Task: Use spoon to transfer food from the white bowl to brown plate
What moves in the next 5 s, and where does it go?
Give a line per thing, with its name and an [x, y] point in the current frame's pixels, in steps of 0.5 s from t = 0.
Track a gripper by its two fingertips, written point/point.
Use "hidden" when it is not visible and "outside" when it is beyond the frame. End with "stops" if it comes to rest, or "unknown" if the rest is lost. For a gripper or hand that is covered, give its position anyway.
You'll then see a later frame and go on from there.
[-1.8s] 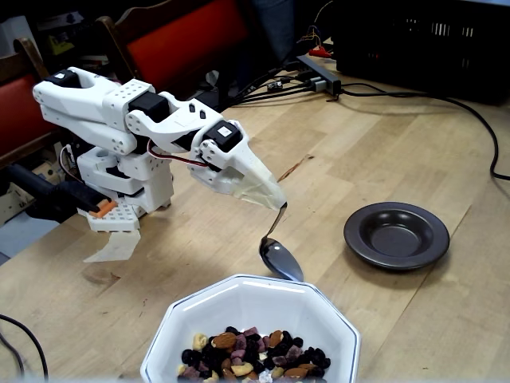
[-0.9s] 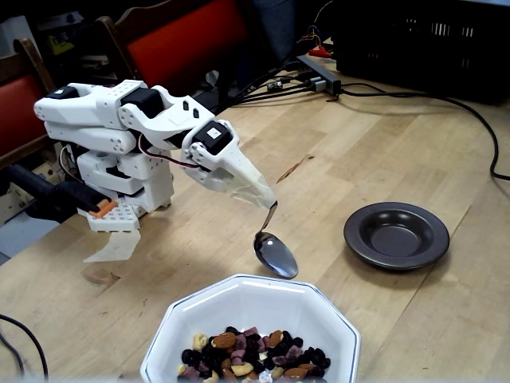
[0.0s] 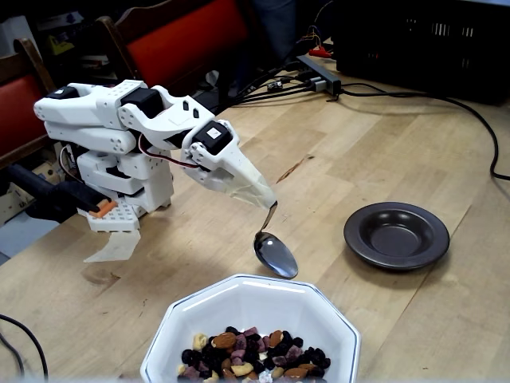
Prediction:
bent metal spoon: [273, 246] [273, 246] [273, 246] [271, 244] [295, 223] [315, 179] [318, 165] [309, 174] [300, 182] [241, 219] [205, 195]
white taped gripper: [276, 199]/[270, 207] [276, 199]/[270, 207] [276, 199]/[270, 207] [276, 198]/[270, 206] [292, 171]/[287, 180] [296, 121]/[291, 132] [292, 105]/[288, 118] [284, 112]/[280, 125] [276, 119]/[271, 132] [221, 148]/[216, 161] [184, 123]/[181, 136]

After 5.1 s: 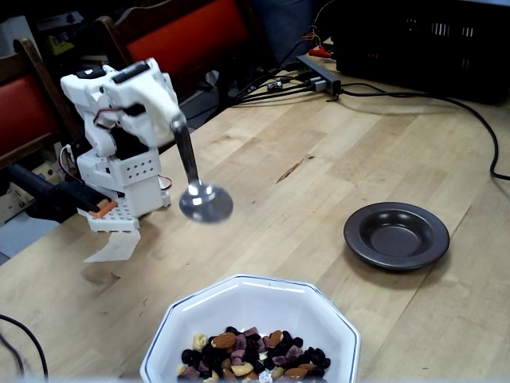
bent metal spoon: [199, 187] [194, 155] [211, 180] [223, 181] [229, 247] [236, 249] [243, 243] [249, 257] [255, 271] [259, 284] [264, 297]
white taped gripper: [178, 115]/[175, 128] [170, 80]/[168, 95] [189, 97]/[185, 112] [198, 95]/[194, 110] [209, 166]/[204, 179] [214, 170]/[209, 182] [220, 165]/[215, 178] [228, 182]/[222, 194] [236, 199]/[229, 210] [243, 213]/[236, 224] [250, 227]/[242, 237]

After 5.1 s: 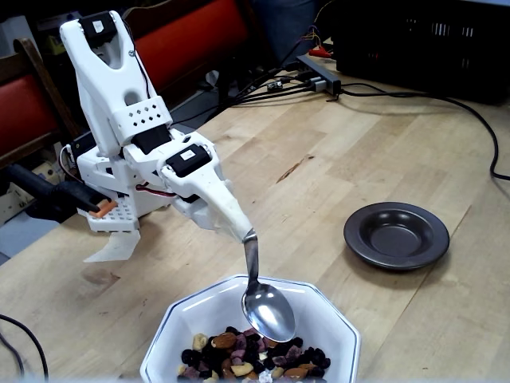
bent metal spoon: [265, 299] [255, 314] [246, 329] [232, 339] [214, 341] [196, 343] [190, 349] [196, 354] [199, 353] [232, 342] [250, 336]
white taped gripper: [251, 230]/[244, 240] [242, 246]/[235, 256] [233, 262]/[226, 271] [227, 273]/[219, 281] [223, 276]/[214, 283] [220, 278]/[210, 284] [223, 286]/[212, 291] [230, 294]/[220, 300] [236, 294]/[226, 300] [262, 281]/[253, 287] [276, 271]/[266, 278]

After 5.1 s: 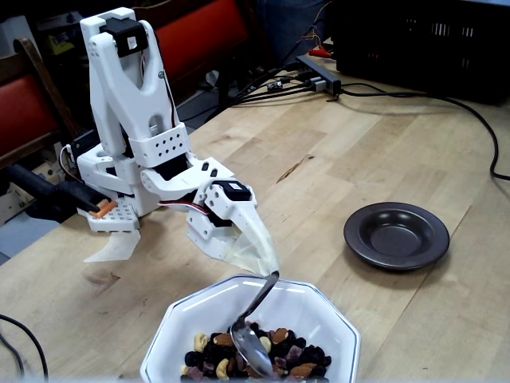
bent metal spoon: [253, 335] [259, 333] [231, 342] [237, 338] [275, 321] [294, 308] [297, 311] [297, 316] [308, 315] [335, 298] [343, 294]
white octagonal bowl: [250, 354] [250, 354] [250, 354] [250, 354] [250, 354] [257, 348] [267, 338] stops
chipped almond: [279, 336] [281, 336] [280, 337] [283, 334] [288, 328] [299, 317] [304, 319] [303, 326] [310, 328] [338, 315] [345, 310]
purple fruit cube: [270, 336] [273, 333] [273, 334] [278, 330] [287, 322] [300, 310] [306, 310] [308, 314] [317, 313] [343, 300] [350, 294]
dark dried berry: [284, 347] [285, 347] [284, 347] [290, 343] [298, 336] [314, 329] [318, 328] [318, 331] [328, 329] [360, 321] [367, 315]
dark dried berry: [290, 336] [291, 337] [290, 337] [293, 332] [298, 323] [308, 311] [314, 313] [316, 317] [325, 317] [351, 313] [358, 307]
dark dried berry: [300, 342] [301, 344] [300, 344] [303, 339] [308, 332] [319, 320] [325, 323] [326, 327] [339, 325] [386, 315] [386, 315]
white taped gripper: [277, 270]/[268, 276] [284, 267]/[274, 273] [262, 280]/[252, 286] [266, 277]/[257, 283] [297, 258]/[288, 264] [312, 242]/[303, 250] [309, 245]/[301, 253] [304, 250]/[297, 259] [311, 249]/[304, 258] [331, 229]/[324, 239] [332, 227]/[324, 239]

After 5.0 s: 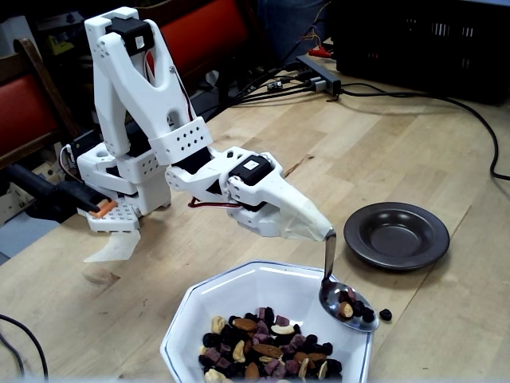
bent metal spoon: [343, 294] [359, 246] [388, 212] [390, 197] [382, 196] [358, 217] [351, 221] stops
chipped almond: [345, 310] [363, 262] [391, 227] [394, 211] [386, 209] [361, 228] [359, 235] [363, 238] [367, 242] [383, 234] [383, 234]
purple fruit cube: [350, 294] [363, 249] [389, 215] [390, 201] [382, 200] [361, 220] [371, 226] [388, 229] [406, 232] stops
dark dried berry: [367, 315] [382, 266] [410, 228] [412, 211] [402, 209] [376, 230] [382, 238] [396, 242] [410, 246] stops
dark dried berry: [358, 307] [374, 258] [401, 223] [402, 207] [392, 205] [368, 225] [371, 232] [382, 235] [393, 238] stops
white taped gripper: [332, 227]/[324, 239] [335, 176]/[328, 189] [363, 151]/[358, 163] [369, 140]/[364, 151] [366, 141]/[362, 152] [349, 162]/[345, 172] [345, 166]/[341, 176] stops

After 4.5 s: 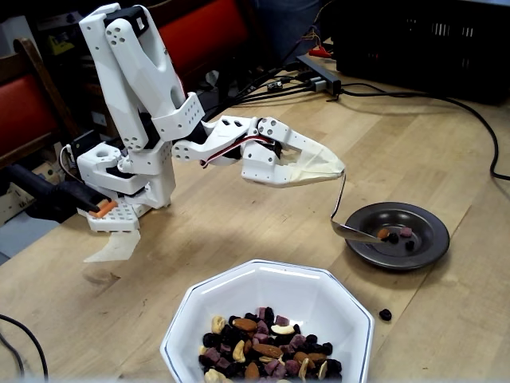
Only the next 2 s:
bent metal spoon: [347, 222] [349, 221] [353, 209] [366, 150] [363, 156]
white taped gripper: [344, 167]/[340, 176] [344, 166]/[340, 175] [344, 153]/[340, 163] [340, 95]/[338, 106] [346, 98]/[342, 109]

